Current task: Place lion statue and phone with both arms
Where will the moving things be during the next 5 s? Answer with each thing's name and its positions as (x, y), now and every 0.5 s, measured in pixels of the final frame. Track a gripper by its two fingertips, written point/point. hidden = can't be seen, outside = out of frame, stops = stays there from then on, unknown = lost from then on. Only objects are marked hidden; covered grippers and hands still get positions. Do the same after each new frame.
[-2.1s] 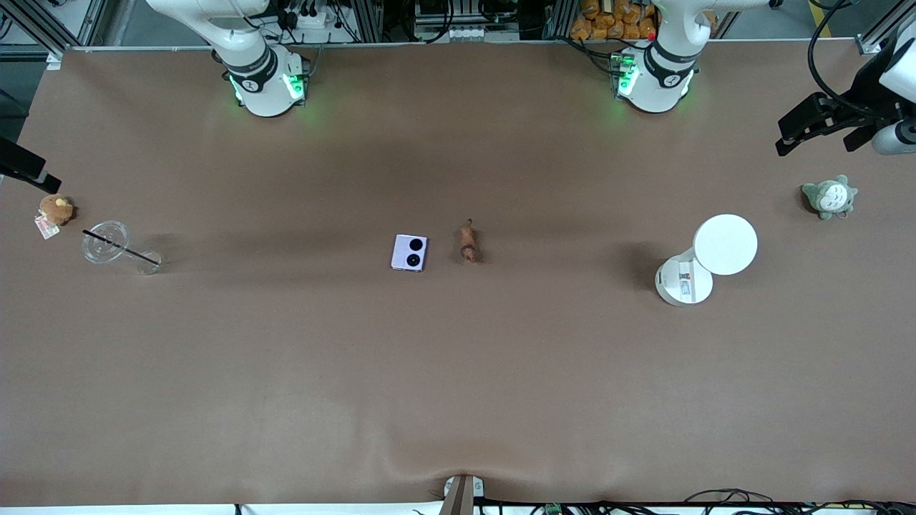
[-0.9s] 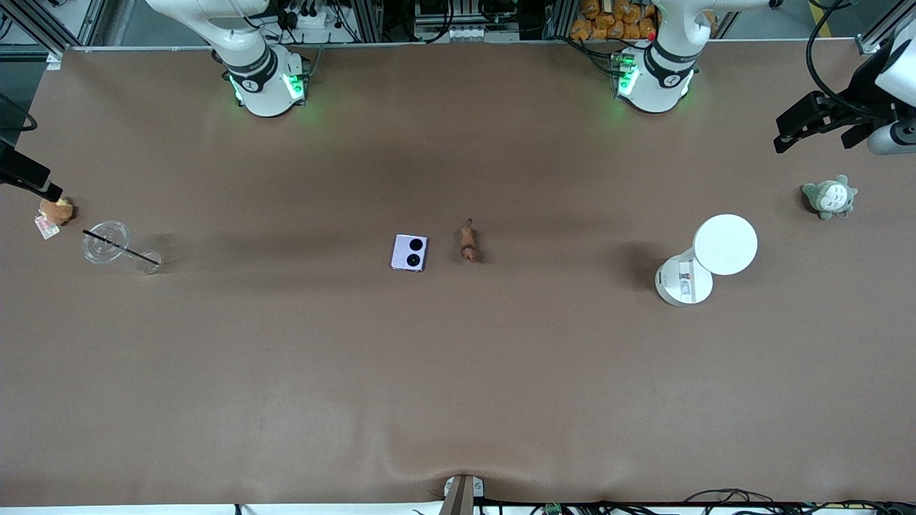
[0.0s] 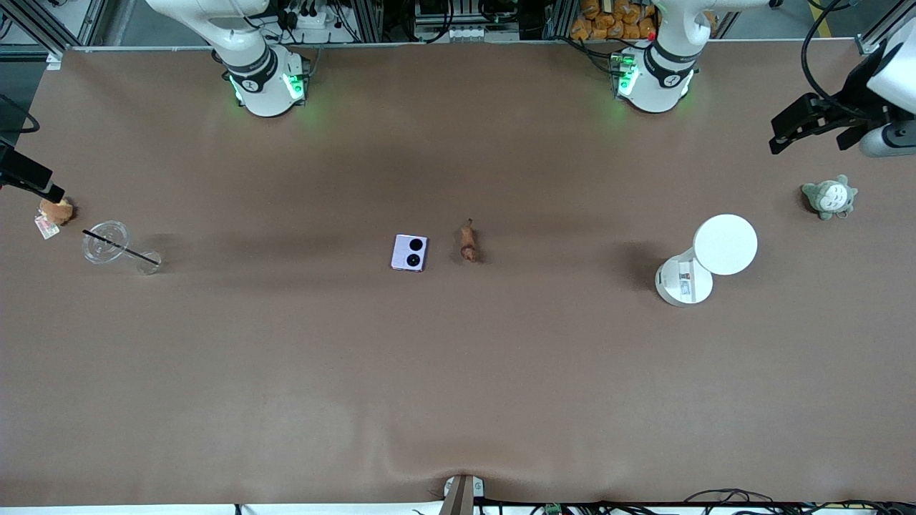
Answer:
robot's left gripper: (775, 151)/(837, 146) (664, 169)/(722, 172) (527, 220)/(575, 218) (459, 238)/(500, 235) (452, 249)/(485, 244) (459, 251)/(473, 248) (492, 274)/(507, 271) (578, 298)/(594, 298) (612, 293)/(628, 294) (628, 292)/(643, 294) (625, 289)/(640, 291)
robot's right gripper: outside/(59, 198) (2, 193)/(61, 198) (3, 192)/(62, 197) (6, 191)/(65, 196) (8, 191)/(66, 196) (12, 191)/(70, 196) (101, 217)/(156, 213) (264, 232)/(314, 229) (368, 260)/(410, 257) (380, 264)/(418, 264) (381, 262)/(418, 264)

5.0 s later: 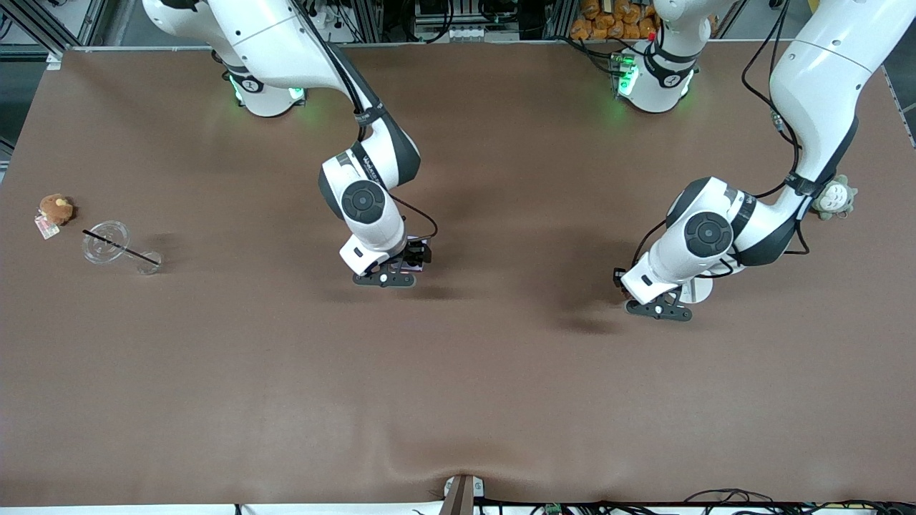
lavender folded phone: (409, 253) (409, 253) (409, 253) hidden hidden (337, 266) (230, 283) (181, 281) (192, 273) stops
robot's left gripper: (625, 289)/(640, 291) (620, 287)/(646, 290) (619, 275)/(663, 281) (657, 254)/(716, 255) (677, 248)/(740, 246) (712, 219)/(774, 215) (762, 162)/(827, 157) (772, 135)/(835, 129) (765, 136)/(827, 131) stops
robot's right gripper: (381, 262)/(418, 263) (384, 260)/(419, 261) (390, 256)/(426, 258) (392, 255)/(427, 256) (395, 257)/(426, 257) (316, 261)/(350, 263) (212, 286)/(246, 289) (162, 282)/(196, 285) (176, 273)/(207, 277) (180, 270)/(212, 273) (171, 275)/(208, 277)

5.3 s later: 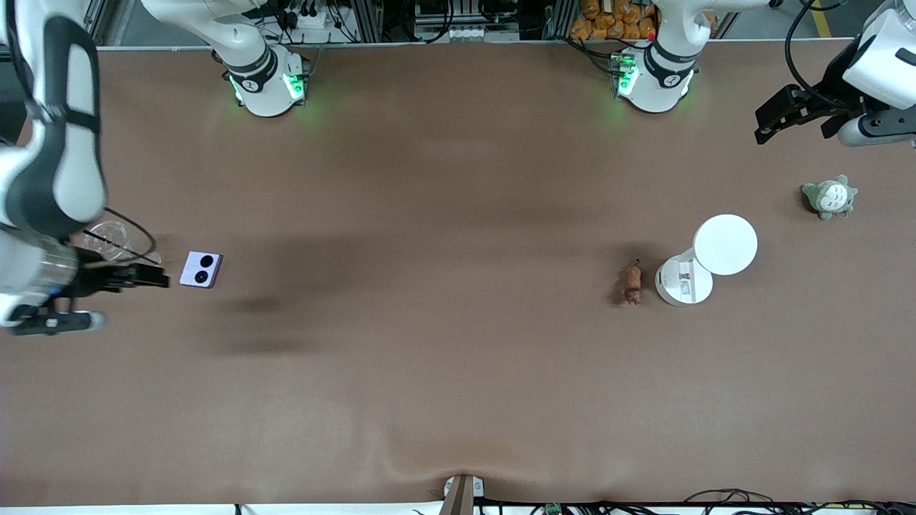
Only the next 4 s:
robot's right gripper: (119, 287)/(164, 282) (42, 239)/(109, 225) outside/(36, 150) outside/(50, 178) outside/(49, 182) (4, 212)/(68, 207) (9, 200)/(75, 194) (15, 199)/(80, 192) (16, 199)/(82, 192)

